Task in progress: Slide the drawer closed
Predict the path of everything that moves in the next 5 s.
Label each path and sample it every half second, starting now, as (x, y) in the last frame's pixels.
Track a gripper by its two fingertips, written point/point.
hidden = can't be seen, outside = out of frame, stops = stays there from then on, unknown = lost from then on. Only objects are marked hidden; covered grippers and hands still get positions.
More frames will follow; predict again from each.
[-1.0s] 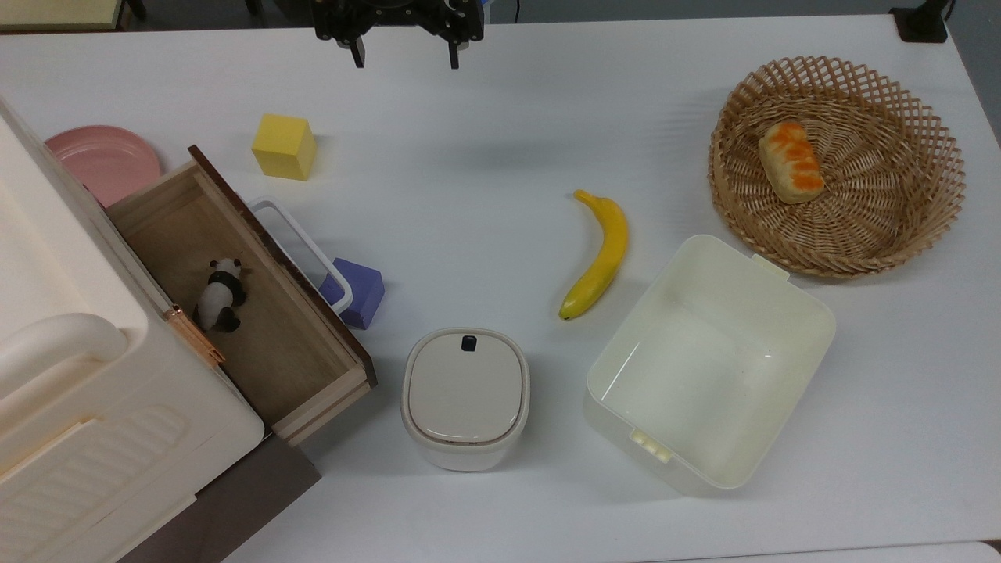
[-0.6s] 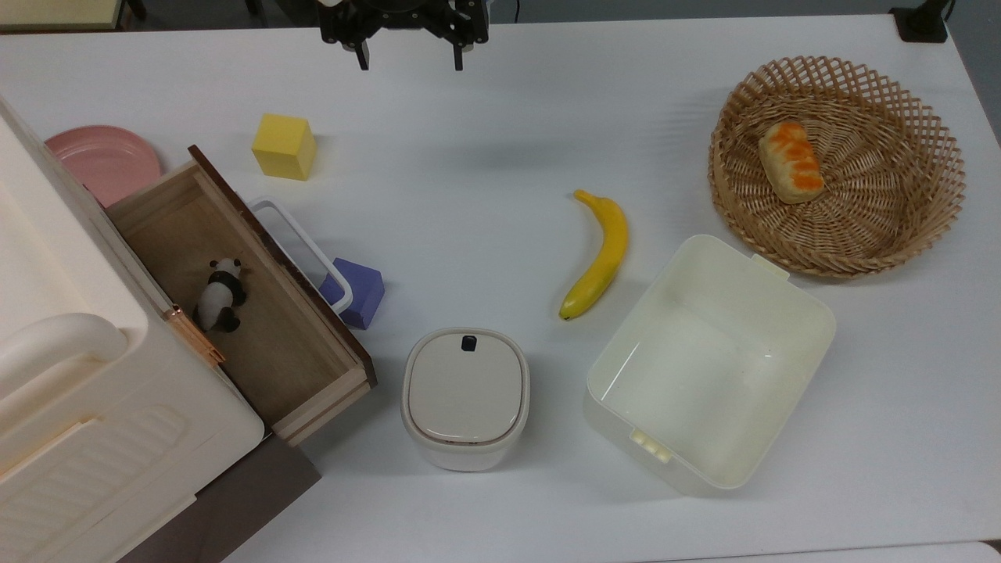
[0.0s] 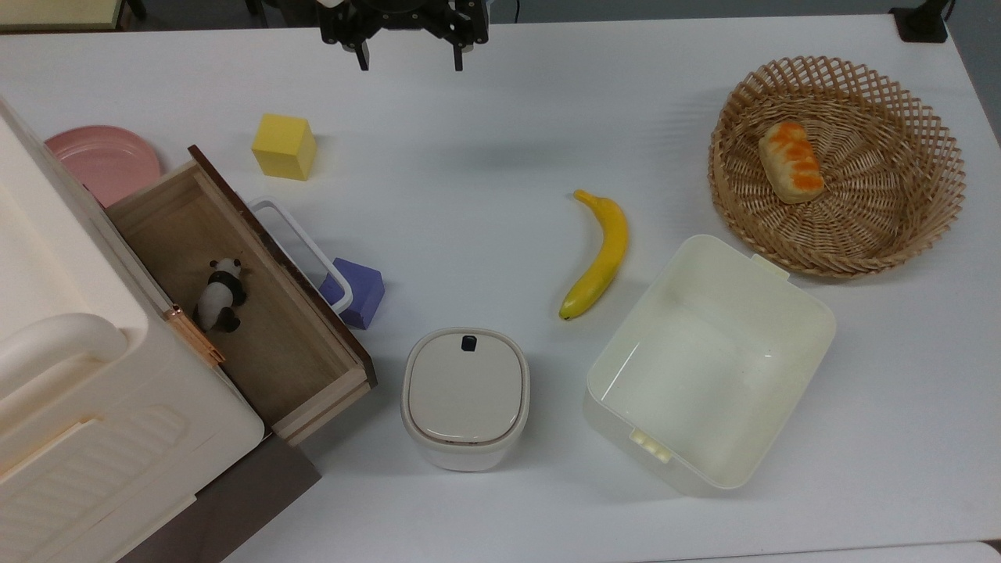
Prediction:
wooden drawer with white handle: (235, 292) (235, 292) (235, 292) (235, 292) (235, 292) (235, 292) (228, 296) (185, 320) (144, 343) stops
toy panda: (222, 294) (222, 294) (222, 294) (222, 294) (222, 294) (222, 294) (217, 297) (174, 320) hidden hidden hidden
gripper: (371, 65)/(456, 65) (371, 65)/(456, 65) (373, 66)/(454, 66) (407, 74)/(440, 82) (430, 138)/(441, 147) (397, 209)/(405, 218) (328, 253)/(335, 261) (283, 280)/(290, 289) (239, 305)/(244, 315) (236, 307)/(241, 317) (309, 272)/(318, 281)

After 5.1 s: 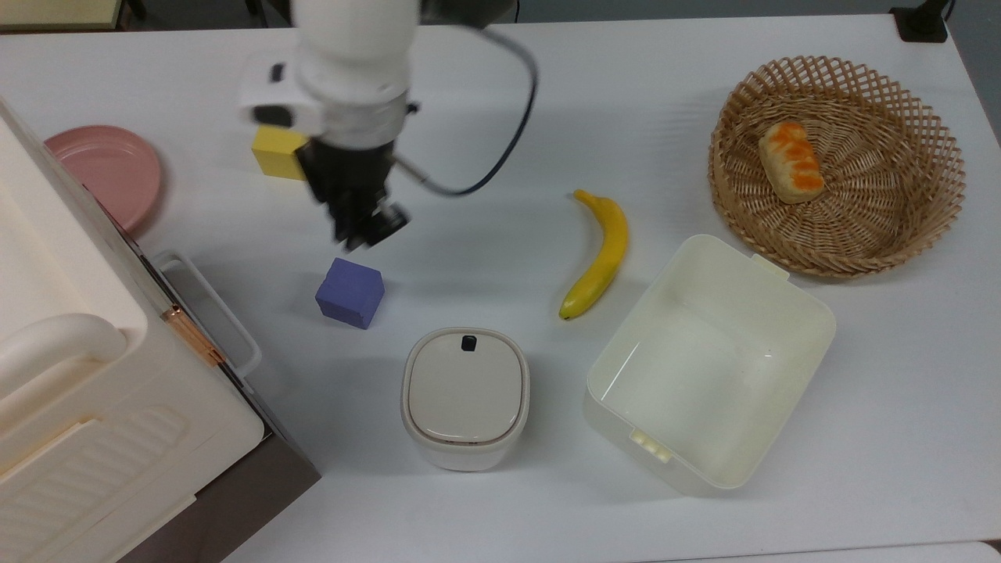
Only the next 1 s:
gripper: (344, 242)/(353, 251) (422, 136)/(457, 141) (380, 81)/(458, 83)

